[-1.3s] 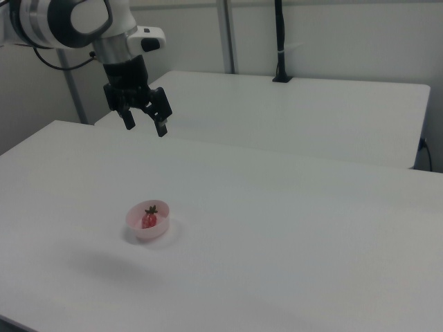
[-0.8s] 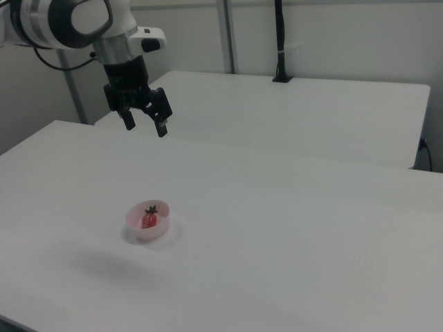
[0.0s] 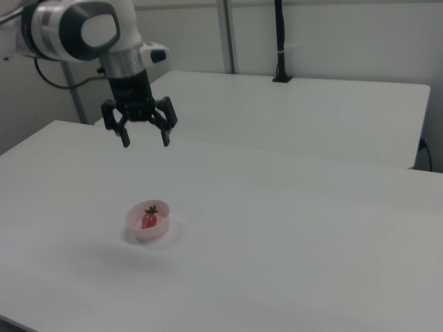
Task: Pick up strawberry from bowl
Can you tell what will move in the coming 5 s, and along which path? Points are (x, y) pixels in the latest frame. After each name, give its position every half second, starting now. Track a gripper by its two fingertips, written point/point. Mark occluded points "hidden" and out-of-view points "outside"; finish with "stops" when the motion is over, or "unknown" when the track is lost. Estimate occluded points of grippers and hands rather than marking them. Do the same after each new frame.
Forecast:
red strawberry: (150, 219) (149, 219) (149, 220) (148, 220) (147, 220) (152, 215) (170, 204) (188, 210) (204, 224) stops
gripper: (166, 145)/(130, 146) (164, 178)/(132, 177) (160, 212)/(142, 209) (157, 220)/(138, 216) (155, 226)/(140, 222) (155, 215)/(143, 213) (172, 197)/(159, 195) (214, 218)/(200, 216) (220, 224)/(196, 220) (197, 155)/(168, 148) (151, 129)/(124, 122)

